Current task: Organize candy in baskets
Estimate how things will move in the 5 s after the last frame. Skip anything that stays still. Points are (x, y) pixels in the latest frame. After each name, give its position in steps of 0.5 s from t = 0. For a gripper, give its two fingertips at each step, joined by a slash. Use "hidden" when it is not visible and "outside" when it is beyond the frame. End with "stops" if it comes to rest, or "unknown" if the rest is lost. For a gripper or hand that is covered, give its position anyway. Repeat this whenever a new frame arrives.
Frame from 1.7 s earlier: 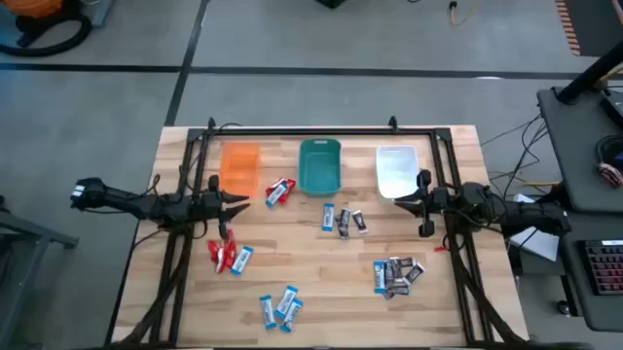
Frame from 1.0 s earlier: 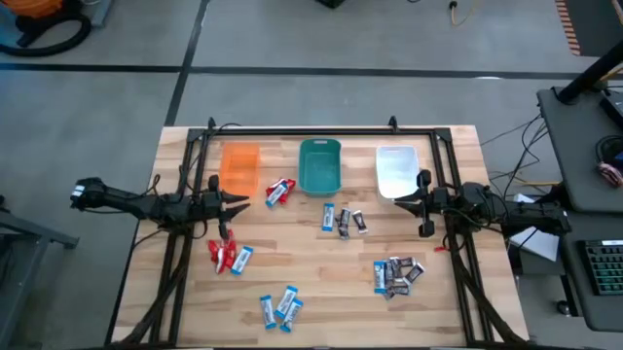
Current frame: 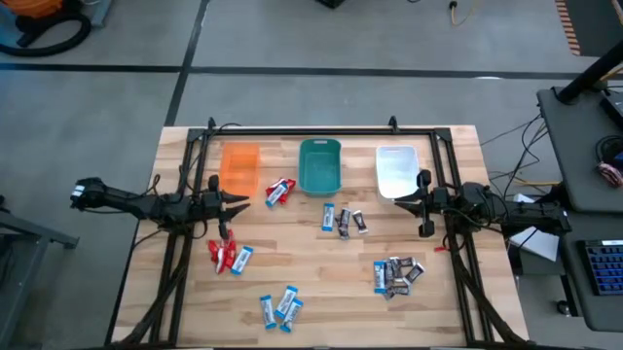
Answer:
robot's left gripper: (249, 199)/(250, 204) (249, 199)/(250, 204) (249, 199)/(250, 204) (249, 198)/(250, 202) (239, 184)/(238, 188) (248, 194)/(248, 197) (236, 242)/(239, 244) (231, 247)/(236, 250) (228, 244)/(235, 249) (232, 247)/(237, 250) (236, 247)/(236, 247)
robot's right gripper: (393, 204)/(393, 203) (393, 204)/(393, 203) (393, 204)/(393, 203) (393, 204)/(393, 203) (397, 196)/(397, 194) stops

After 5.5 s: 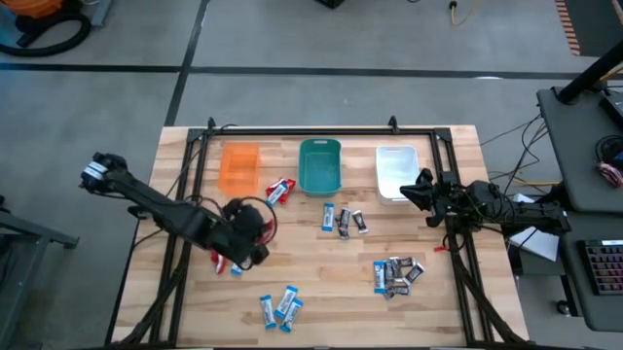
red candy bar: (265, 232) (291, 200) (317, 167) (320, 162) stops
robot's left gripper: (272, 225)/(272, 225) (308, 193)/(308, 193) (321, 162)/(321, 162) (321, 155)/(321, 155) (319, 152)/(321, 157) (313, 155)/(316, 162) (294, 180)/(295, 188) (276, 181)/(277, 187) (273, 184)/(273, 190) stops
robot's right gripper: (397, 192)/(397, 191) (397, 192)/(397, 191) (399, 190)/(399, 189) (396, 189)/(396, 188) (396, 189)/(396, 188) (397, 187)/(396, 186) (378, 188)/(379, 187) (361, 201)/(362, 200) (362, 221)/(363, 220) (377, 240)/(378, 239) (385, 259)/(386, 258)

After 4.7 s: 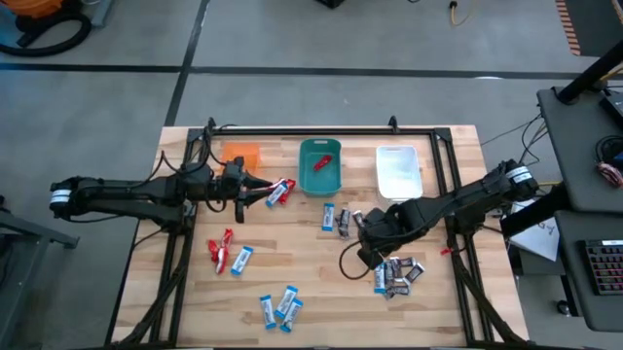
blue and white candy bar: (380, 276) (380, 276) (380, 276) (380, 276) (380, 277) (376, 275) (379, 250) (387, 212) (395, 173) stops
robot's right gripper: (380, 249)/(381, 248) (384, 262)/(389, 259) (373, 272)/(386, 265) (371, 281)/(383, 274) (371, 279)/(381, 273) (372, 275)/(375, 273) (359, 256)/(362, 254) (358, 201)/(360, 199) (387, 166)/(389, 164) (395, 165)/(397, 163) (392, 165)/(397, 162)

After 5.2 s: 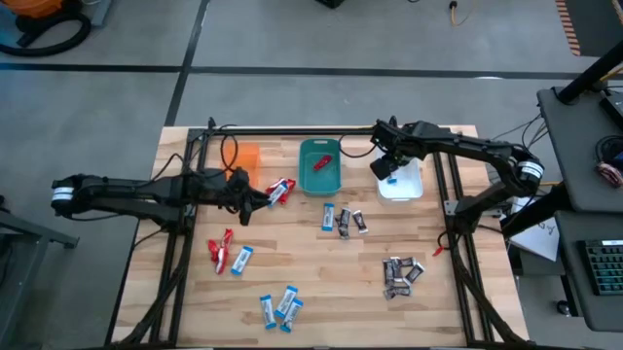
blue and white candy bar: (241, 260) (241, 260) (241, 260) (241, 260) (241, 260) (241, 259) (241, 258) (240, 258) (265, 251) (295, 243) (307, 227)
robot's left gripper: (269, 199)/(271, 203) (264, 219)/(266, 222) (259, 246)/(261, 249) (247, 251)/(250, 254) (245, 252)/(248, 256) (240, 249)/(249, 259) (241, 250)/(248, 258) (245, 251)/(249, 255) (275, 245)/(277, 249) (298, 240)/(298, 247) (310, 223)/(311, 229)
robot's right gripper: (390, 162)/(395, 158) (381, 164)/(386, 159) (369, 177)/(372, 172) (368, 177)/(372, 172) (369, 177)/(372, 173) (369, 177)/(372, 173) (369, 177)/(372, 173) (368, 178)/(371, 174) (358, 190)/(361, 185) (336, 215)/(337, 208) (323, 224)/(324, 217)

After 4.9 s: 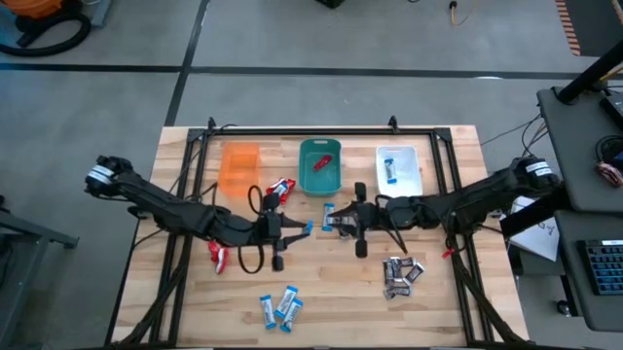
blue and white candy bar: (308, 228) (305, 222) (303, 218) (303, 217) (304, 217) (318, 200) hidden (396, 165) stops
robot's left gripper: (309, 226)/(310, 232) (305, 220)/(306, 226) (304, 216)/(306, 221) (304, 216)/(305, 221) (303, 215)/(305, 222) (287, 210)/(290, 221) (281, 210)/(284, 220) (280, 210)/(283, 220) (279, 210)/(283, 220) (277, 211)/(281, 221) (270, 224)/(273, 233)
robot's right gripper: (327, 223)/(327, 216) (315, 228)/(316, 220) (306, 232)/(307, 215) (297, 227)/(299, 213) (298, 224)/(299, 217) (318, 207)/(320, 201) (369, 175)/(374, 171) (393, 166)/(398, 163) (394, 164)/(401, 161) (391, 163)/(401, 158) (371, 167)/(380, 160)

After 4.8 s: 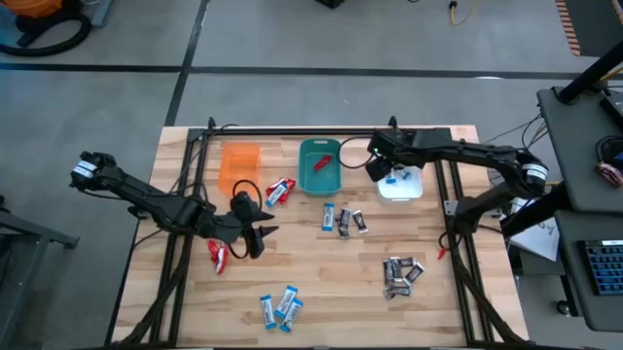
red candy bar: (221, 260) (221, 260) (221, 260) (221, 260) (221, 260) (223, 258) (231, 248) (240, 238) (252, 233) (271, 235) (291, 236)
robot's left gripper: (274, 218)/(278, 227) (257, 234)/(262, 241) (240, 240)/(246, 246) (229, 235)/(236, 240) (224, 234)/(232, 240) (222, 234)/(229, 239) (226, 237)/(228, 238) (234, 235)/(235, 235) (254, 224)/(254, 225) (278, 231)/(278, 231) (297, 231)/(297, 232)
robot's right gripper: (382, 163)/(392, 158) (351, 183)/(357, 173) (344, 205)/(349, 193) (345, 211)/(348, 199) (345, 211)/(348, 199) (345, 211)/(349, 200) (345, 212)/(349, 200) (347, 213)/(351, 202) (341, 212)/(345, 201) (330, 218)/(332, 205) (308, 227)/(309, 214)

